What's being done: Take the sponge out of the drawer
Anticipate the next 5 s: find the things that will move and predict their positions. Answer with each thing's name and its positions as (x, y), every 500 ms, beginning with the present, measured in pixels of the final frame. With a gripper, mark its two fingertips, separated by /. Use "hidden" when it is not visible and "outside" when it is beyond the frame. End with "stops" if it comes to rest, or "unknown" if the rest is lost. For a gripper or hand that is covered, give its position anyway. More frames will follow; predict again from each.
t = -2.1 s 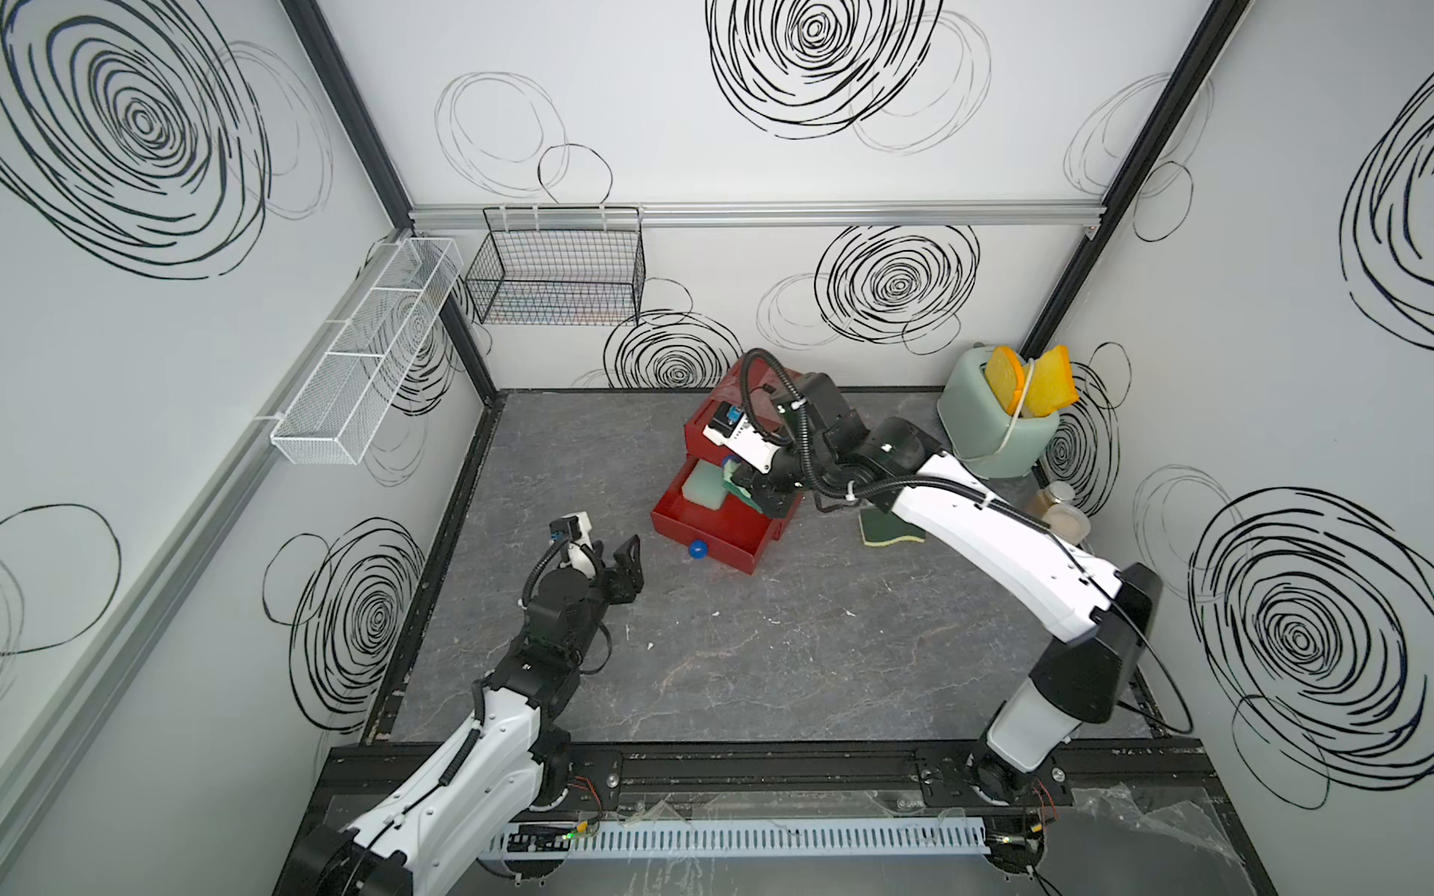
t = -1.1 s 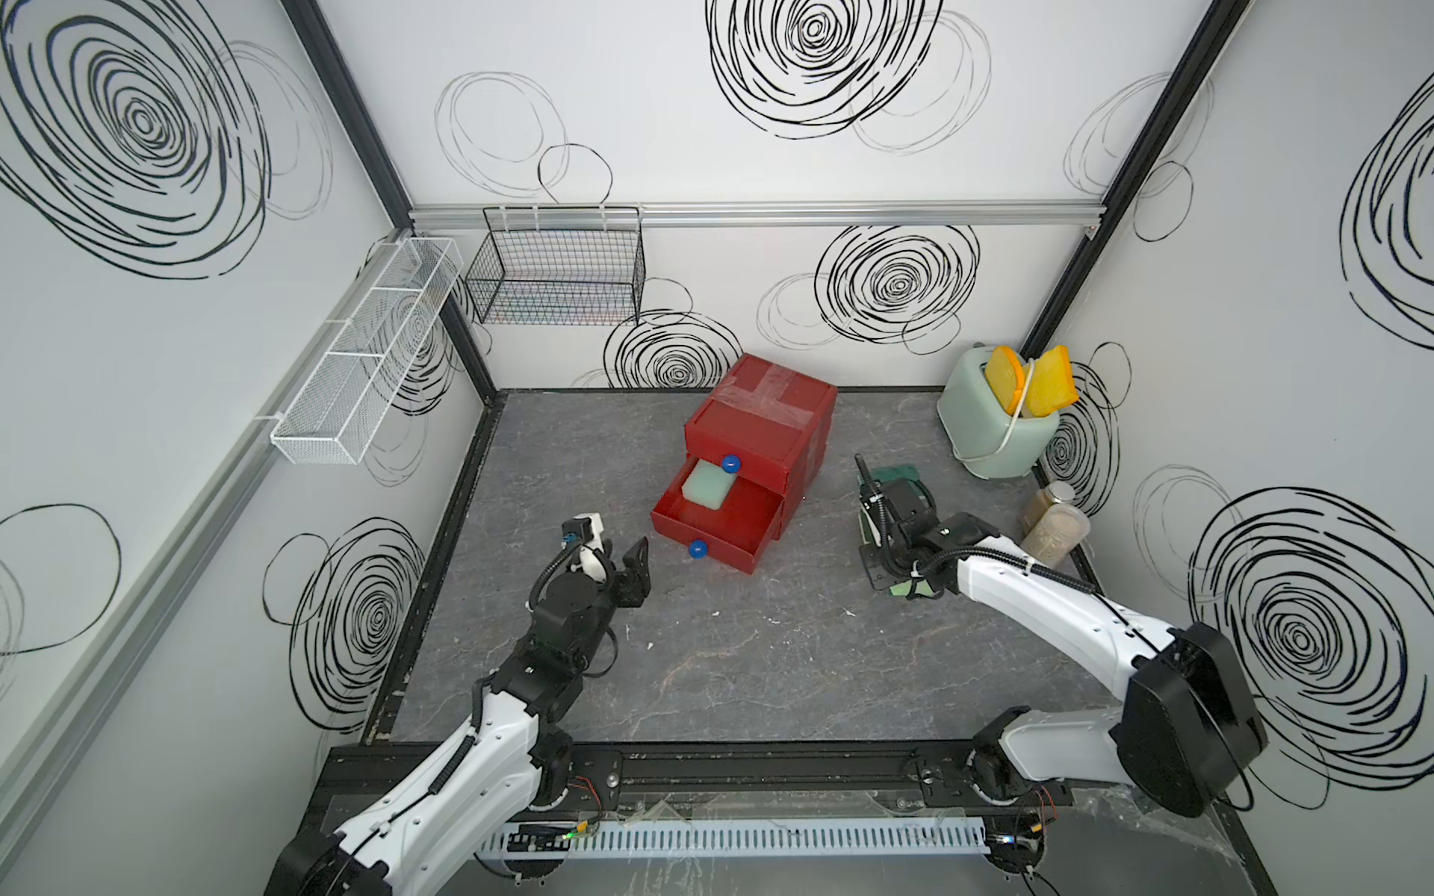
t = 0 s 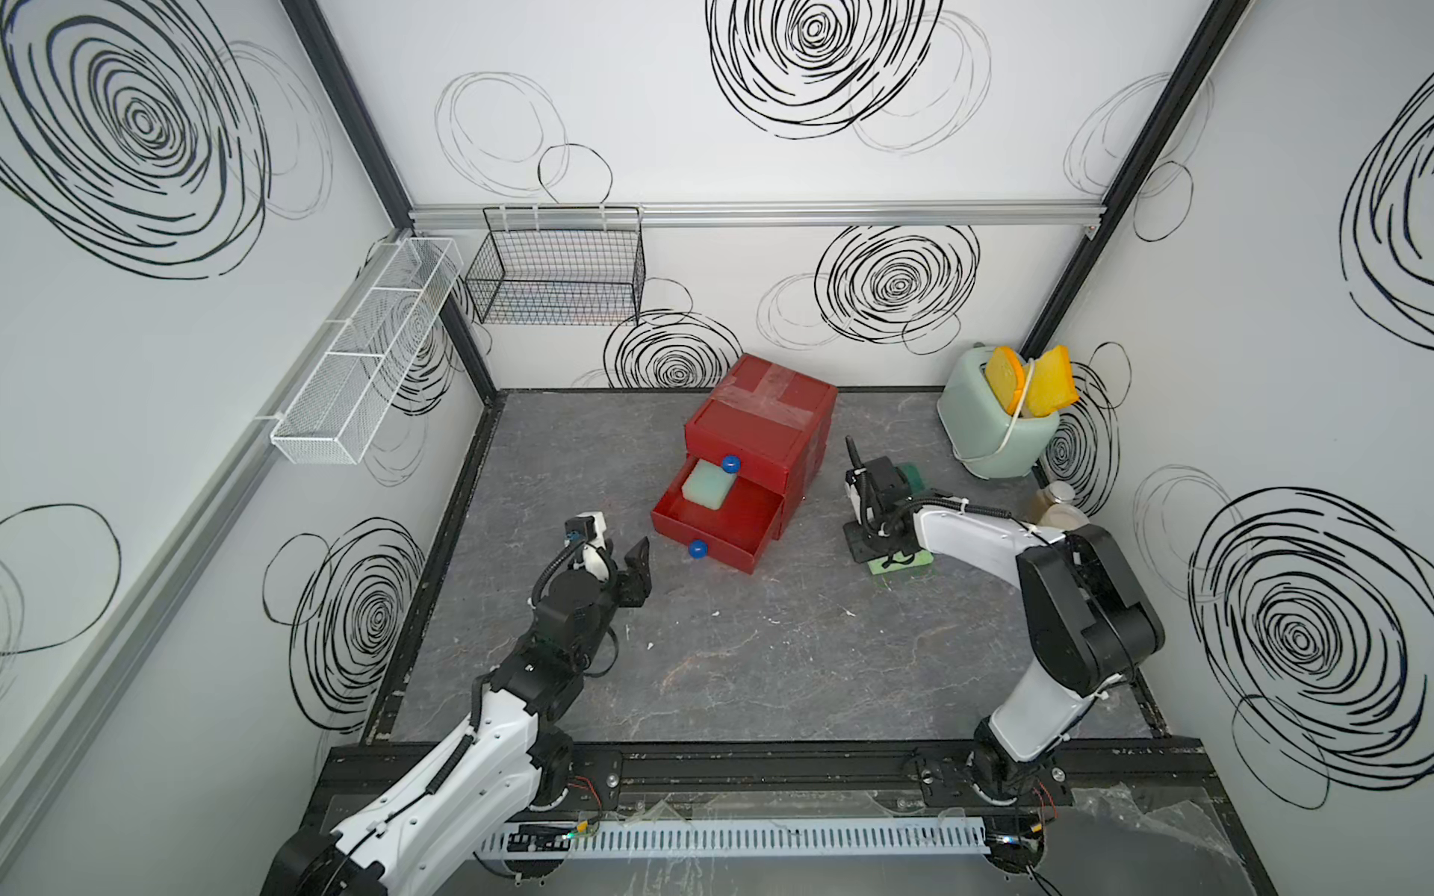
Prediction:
pale mint sponge: (708, 484) (708, 484) (708, 484) hidden hidden hidden hidden (695, 482) (730, 464) (893, 464) (963, 505)
right gripper: (858, 547)/(876, 560) (821, 489)/(835, 510) (717, 493)/(739, 510) (691, 499)/(715, 513) (691, 502)/(715, 516) (693, 502)/(714, 515) (697, 494)/(710, 505) (701, 485)/(712, 496) (740, 469)/(750, 483) (893, 477)/(901, 491) (944, 489)/(956, 509)

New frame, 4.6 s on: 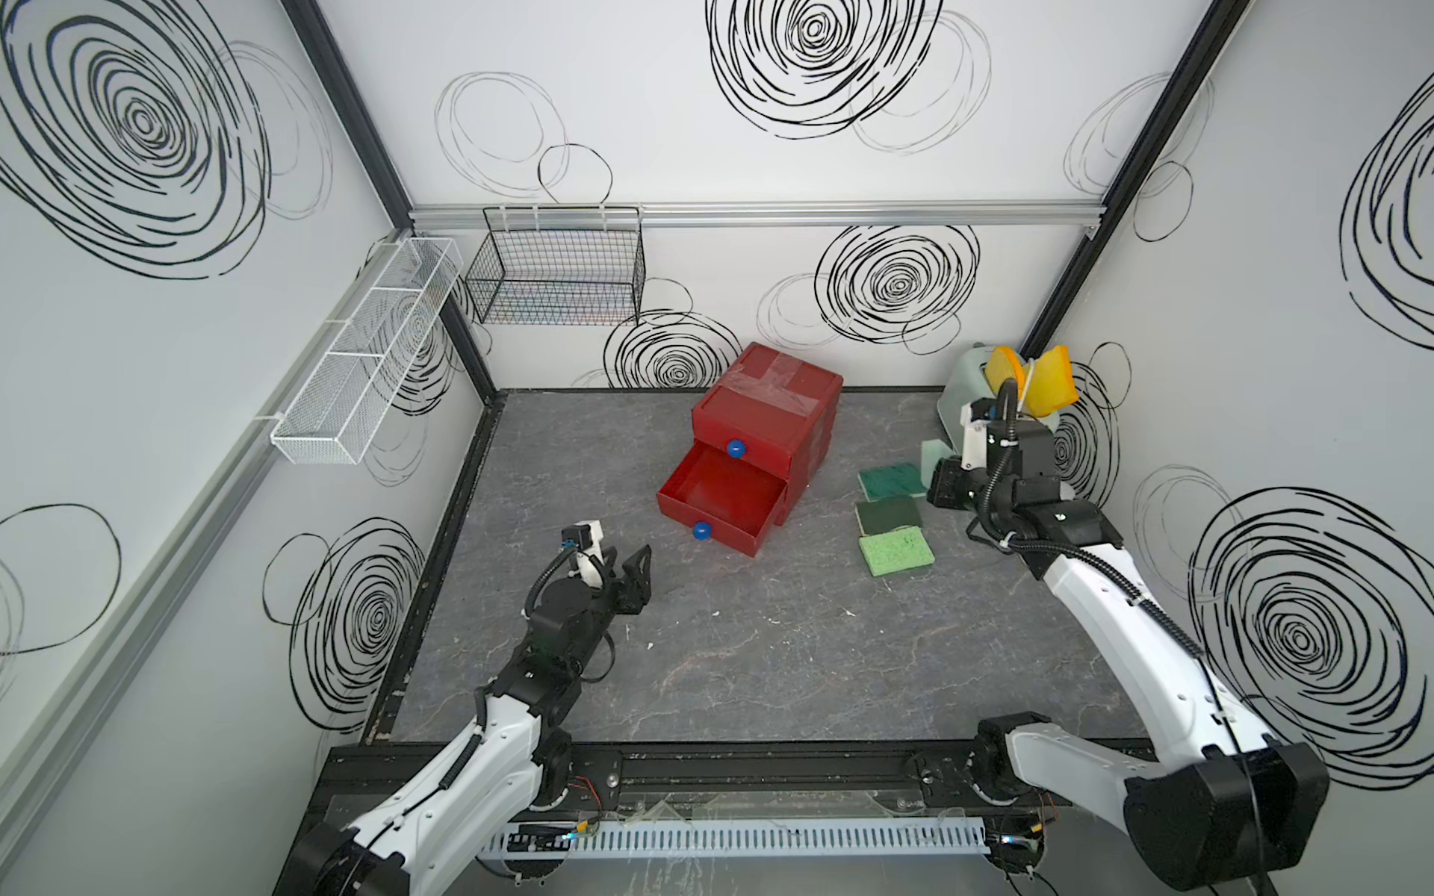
red middle drawer with blue knob: (726, 495) (726, 495) (726, 495) (725, 495) (724, 495) (726, 492) (732, 479) (738, 468) (743, 458) (747, 449) (748, 446)
pale mint sponge: (937, 464) (972, 520) (970, 535) (963, 531) stops
left gripper: (630, 558)/(650, 544) (630, 558)/(650, 544) (630, 558)/(650, 544) (636, 559)/(653, 550) (643, 561)/(656, 556) (655, 554)/(666, 553) (683, 524)/(694, 525) (701, 504)/(713, 506) (694, 514)/(706, 513) stops
right gripper: (934, 479)/(941, 493) (948, 493)/(961, 515) (946, 504)/(961, 526) (903, 455)/(919, 478) (862, 406)/(876, 422) (832, 373)/(844, 385) (833, 388)/(842, 399) (829, 394)/(836, 406) (812, 378)/(821, 389) (794, 362)/(805, 373) (782, 366)/(793, 377)

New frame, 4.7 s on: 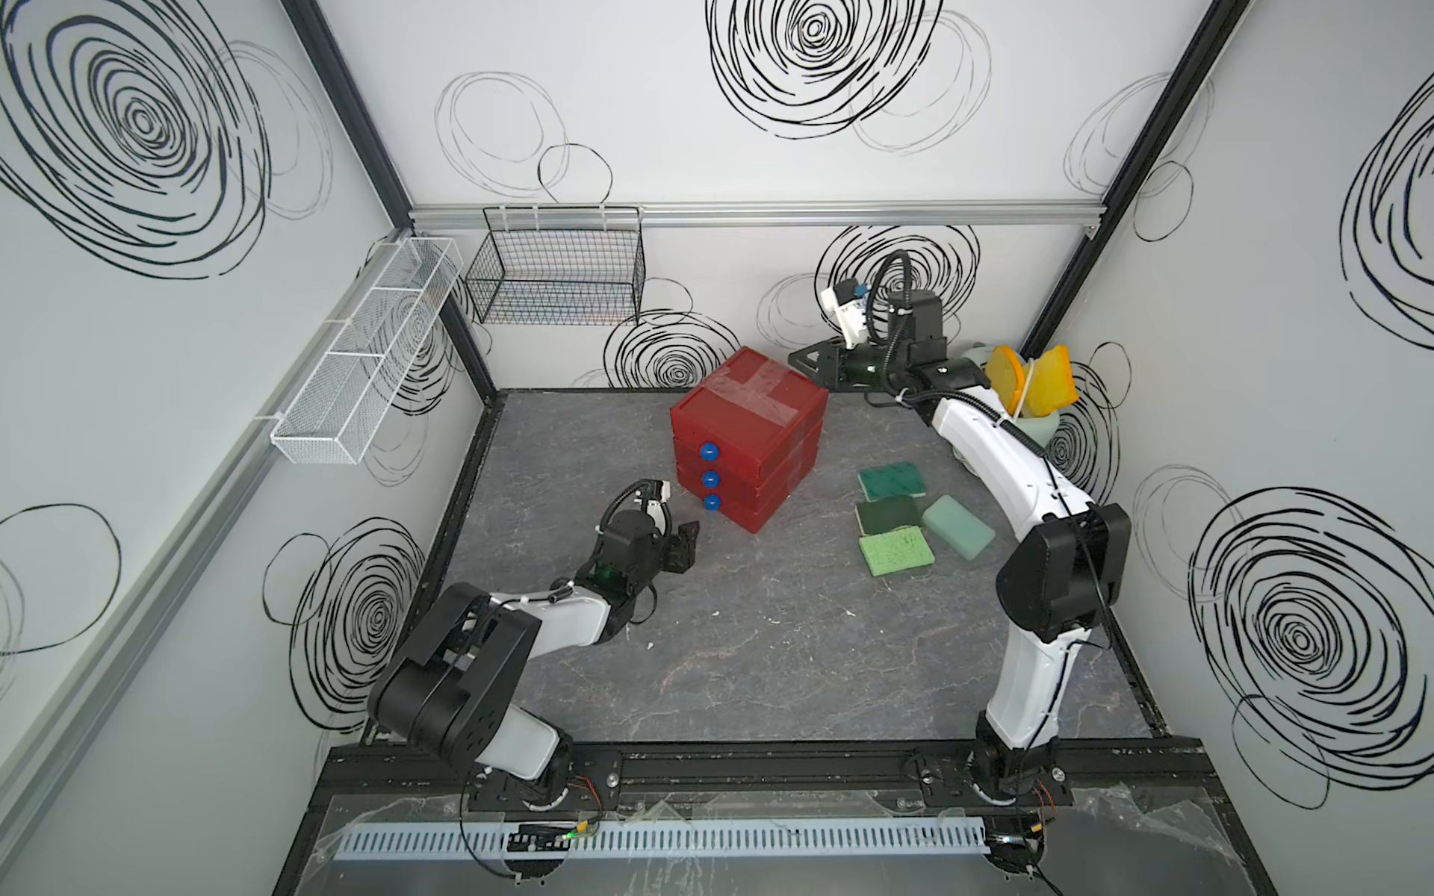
red bottom drawer with blue knob: (744, 477) (744, 477) (744, 477) (744, 477) (744, 477) (744, 477) (744, 477) (744, 477) (744, 477) (738, 486) (722, 519)
left gripper: (683, 526)/(697, 522) (693, 517)/(707, 518) (702, 507)/(718, 513) (705, 506)/(721, 514) (697, 516)/(713, 522) (696, 515)/(712, 521) (705, 499)/(722, 507) (708, 495)/(724, 504) (708, 497)/(721, 506) (702, 507)/(714, 516) (687, 543)/(701, 552)
right gripper: (789, 356)/(800, 367) (778, 372)/(790, 382) (768, 387)/(779, 397) stops

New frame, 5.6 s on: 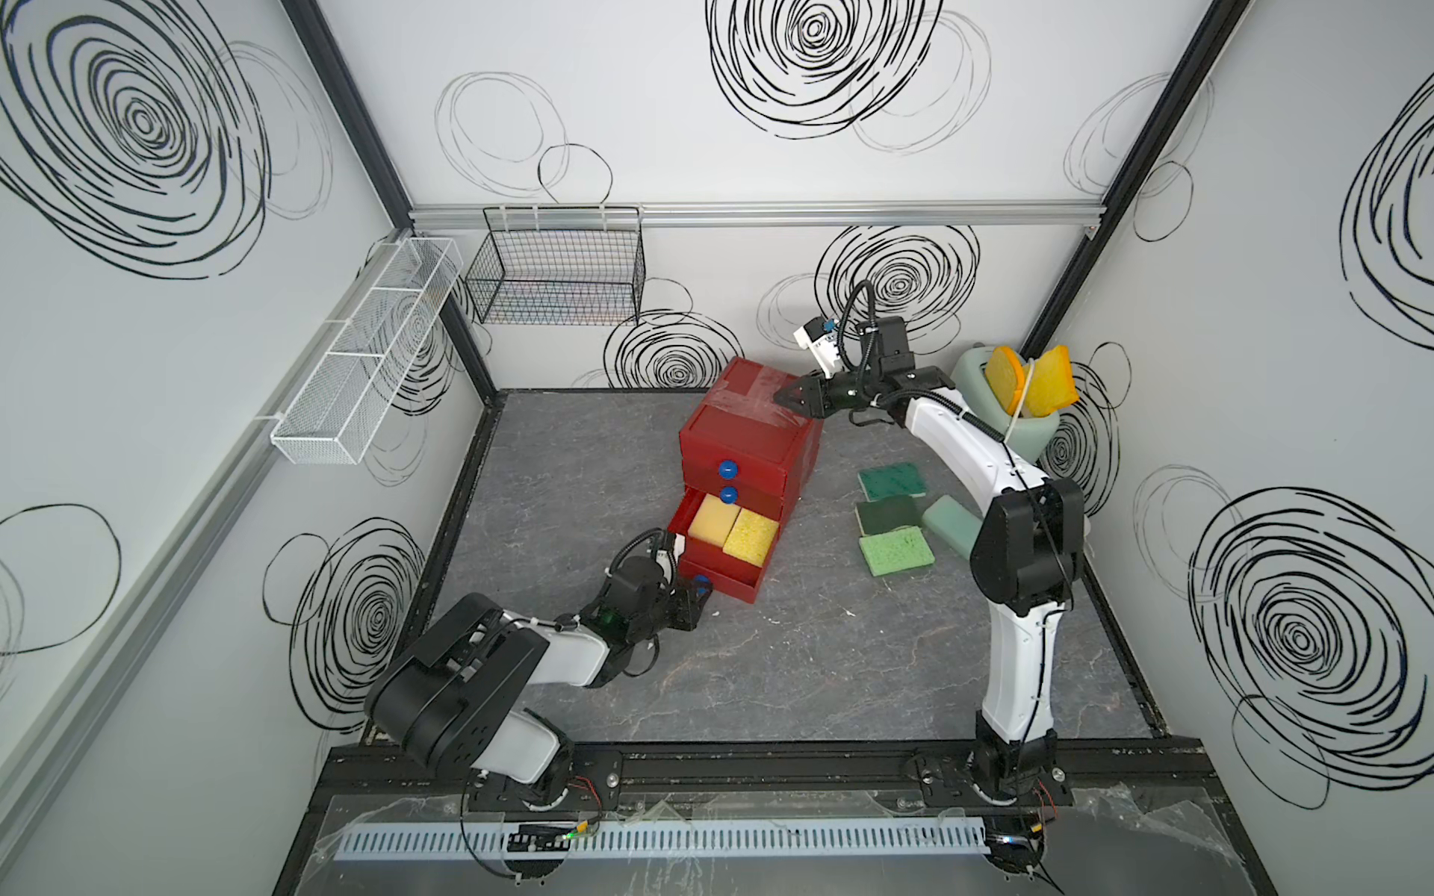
orange-yellow sponge: (713, 522) (713, 522) (713, 523) (713, 524) (713, 524) (713, 524) hidden hidden hidden (699, 532) (750, 544)
left gripper: (692, 578)/(708, 587) (688, 582)/(707, 591) (662, 563)/(682, 565) (626, 527)/(643, 518) stops
right gripper: (773, 396)/(784, 405) (776, 380)/(787, 389) (750, 422)/(768, 434) (707, 512)/(735, 530) (703, 535)/(729, 551) (697, 542)/(721, 556) (692, 542)/(717, 556) (695, 542)/(713, 553) (696, 539)/(713, 550) (701, 540)/(716, 552) (755, 552)/(769, 565)

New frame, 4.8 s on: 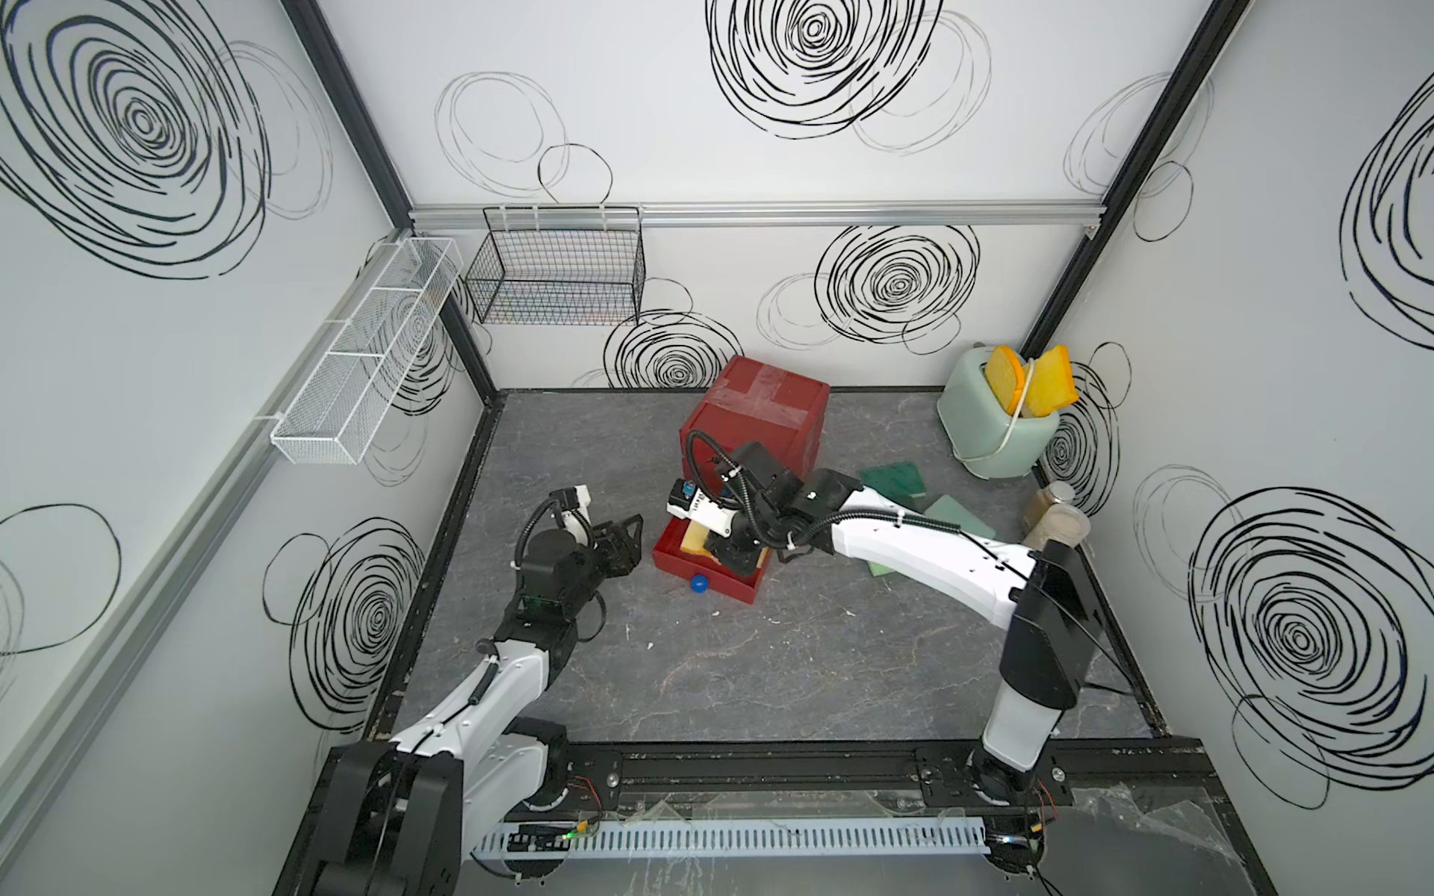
orange-yellow sponge: (699, 535) (793, 551) hidden (907, 627) stops
yellow sponge: (751, 538) (751, 538) (751, 538) (751, 538) hidden hidden (751, 538) (751, 538) hidden (710, 515) (737, 526)
right gripper: (706, 542)/(719, 556) (807, 569)/(820, 583) (864, 628)/(881, 640) (850, 600)/(873, 615) (791, 582)/(816, 594) (732, 563)/(759, 573) (730, 549)/(757, 560) (730, 549)/(754, 560) (729, 546)/(744, 558) (716, 529)/(730, 542) (802, 538)/(815, 550)

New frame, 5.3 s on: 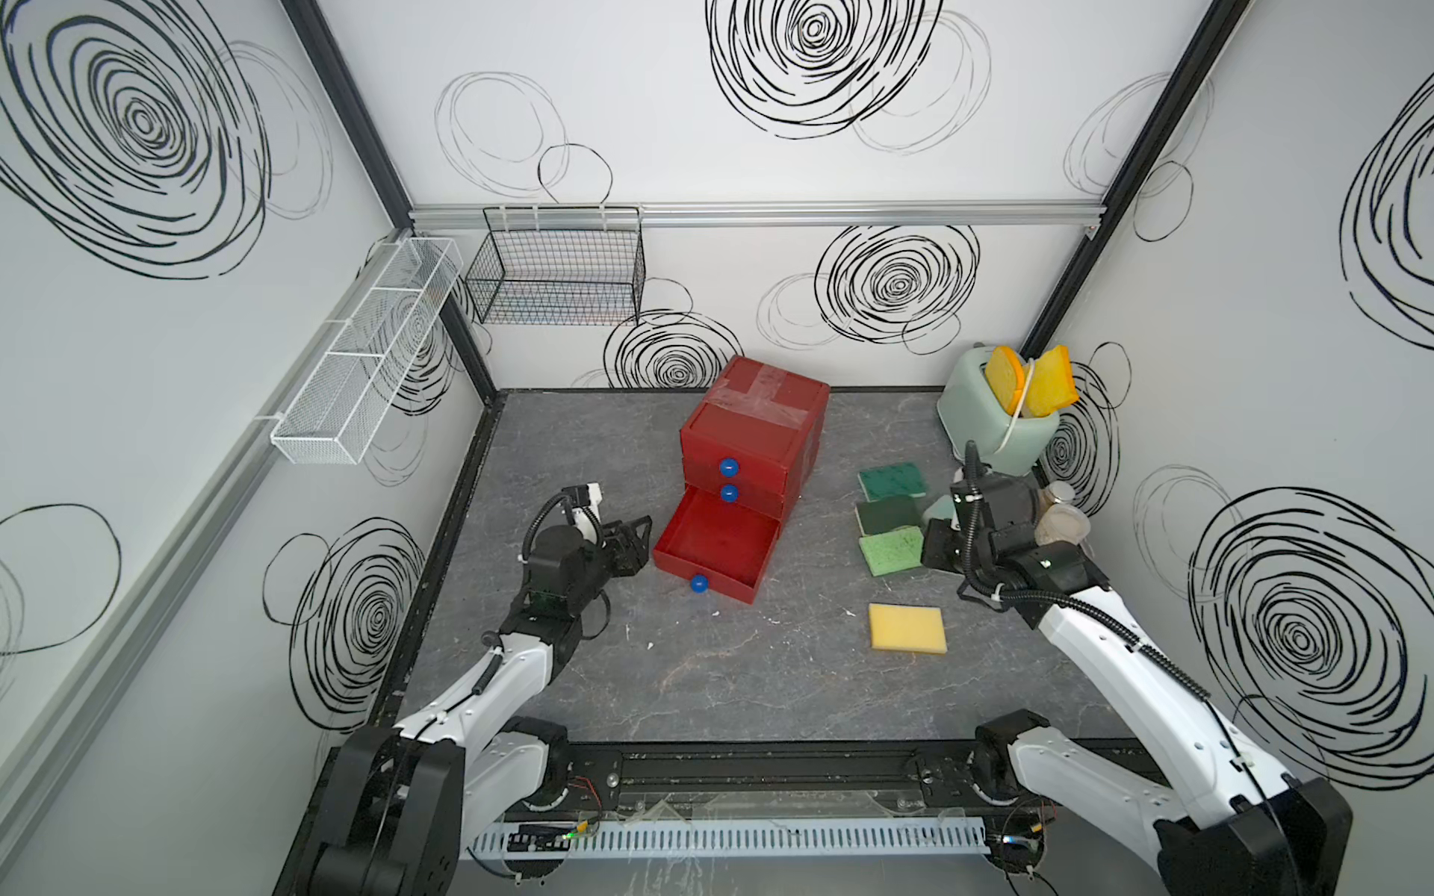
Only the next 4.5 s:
red bottom drawer with blue knob: (719, 544) (719, 544) (719, 544) (719, 544) (719, 544) (719, 544) (719, 544) (728, 525) (743, 494) (747, 484)
left gripper: (636, 524)/(652, 517) (636, 524)/(652, 517) (630, 539)/(644, 532) (643, 564)/(654, 560) (666, 618)/(677, 616) (679, 605)/(690, 605) (694, 583)/(705, 585) (709, 558)/(721, 560) (730, 526)/(743, 529) (736, 515)/(749, 517)
right gripper: (928, 551)/(941, 562) (964, 580)/(979, 596) (947, 507)/(963, 525) (885, 361)/(899, 379) (849, 367)/(863, 379) (836, 379)/(846, 388) (826, 401)/(834, 411) (825, 411)/(831, 424) (825, 417)/(831, 430) (823, 425)/(830, 437)

